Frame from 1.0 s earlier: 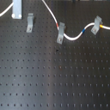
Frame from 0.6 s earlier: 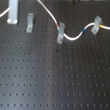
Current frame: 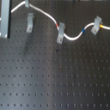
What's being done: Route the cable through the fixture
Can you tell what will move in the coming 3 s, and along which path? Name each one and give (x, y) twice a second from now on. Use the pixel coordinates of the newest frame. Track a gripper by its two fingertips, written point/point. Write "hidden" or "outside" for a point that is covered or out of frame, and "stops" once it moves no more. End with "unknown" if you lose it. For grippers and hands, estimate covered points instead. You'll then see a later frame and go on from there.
robot gripper: (27, 7)/(28, 5) (24, 7)/(25, 5) (23, 10)/(24, 8) (24, 14)/(24, 12) (24, 14)/(23, 11) (24, 16)/(24, 13) (25, 17)/(24, 14)

